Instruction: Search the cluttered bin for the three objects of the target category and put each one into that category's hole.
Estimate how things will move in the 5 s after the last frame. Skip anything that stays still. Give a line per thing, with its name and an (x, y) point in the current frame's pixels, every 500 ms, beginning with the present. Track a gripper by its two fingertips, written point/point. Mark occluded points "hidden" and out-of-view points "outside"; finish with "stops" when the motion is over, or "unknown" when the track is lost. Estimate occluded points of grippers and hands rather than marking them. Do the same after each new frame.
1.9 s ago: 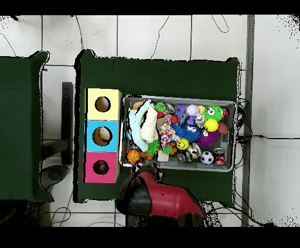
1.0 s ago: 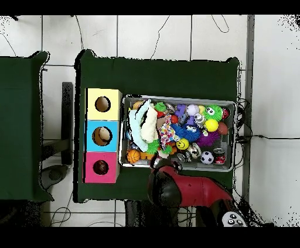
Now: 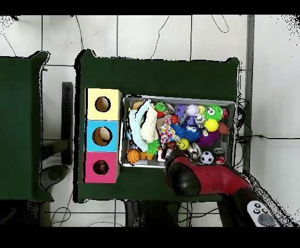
pale wooden block: (163, 156) (163, 156) (163, 156) (162, 155) (162, 155) (162, 154) (161, 152) (162, 150) (164, 147) (165, 148) (166, 149)
small green ball: (167, 149) (167, 149) (167, 149) (167, 149) (166, 149) (166, 148) (165, 145) (164, 143) (165, 140) (166, 137) (170, 136)
gripper: (169, 144)/(178, 146) (176, 143)/(184, 145) (177, 149)/(185, 151) (167, 157)/(175, 158) (167, 156)/(176, 157) (167, 154)/(175, 154) (167, 150)/(175, 150) (169, 147)/(177, 146) (170, 142)/(178, 141) (171, 138)/(179, 137) (177, 132)/(185, 130)

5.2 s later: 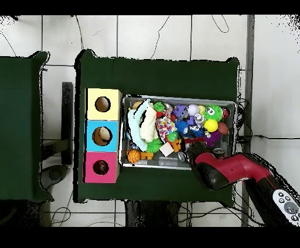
gripper: (182, 131)/(190, 130) (193, 125)/(201, 124) (193, 119)/(202, 118) (178, 122)/(187, 120) (170, 124)/(178, 121) (185, 123)/(194, 121) (201, 125)/(210, 124) (197, 123)/(206, 122) (190, 119)/(199, 117) (190, 115)/(198, 114) (192, 111)/(201, 110)

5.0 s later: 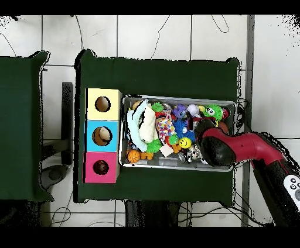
gripper: (192, 111)/(201, 110) (194, 106)/(203, 106) (195, 103)/(203, 103) (196, 102)/(205, 101) (198, 100)/(207, 99) stops

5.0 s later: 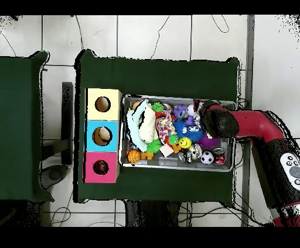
gripper: (198, 99)/(207, 100) (198, 102)/(206, 103) (197, 110)/(205, 111) (197, 111)/(206, 113) (198, 114)/(206, 116) (202, 111)/(211, 113) (204, 109)/(212, 111) (204, 109)/(212, 110) (204, 109)/(213, 110) (207, 110)/(216, 112) (205, 114)/(213, 116)

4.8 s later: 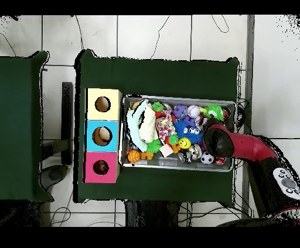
green spiky ball with eyes: (214, 113) (214, 113) (214, 113) (214, 113) (214, 113) (214, 113) (214, 112) (213, 113) (211, 113) (208, 113) (208, 114)
gripper: (205, 114)/(213, 116) (204, 114)/(212, 116) (204, 113)/(212, 115) (203, 112)/(210, 115) (203, 112)/(210, 115) (202, 111)/(209, 114) (206, 113)/(206, 113) (205, 112)/(205, 112) (197, 115)/(197, 115) (195, 117)/(195, 117) (199, 126)/(199, 126)

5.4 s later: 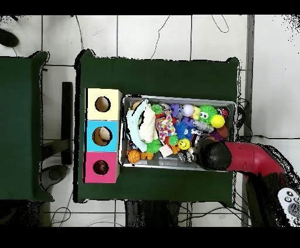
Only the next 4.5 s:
gripper: (204, 139)/(204, 139) (197, 148)/(197, 148) (191, 149)/(191, 149) (194, 151)/(194, 151) (194, 151)/(203, 153) (196, 151)/(205, 153) (193, 144)/(202, 146) (194, 134)/(203, 136) (197, 125)/(206, 127) (198, 120)/(207, 122)

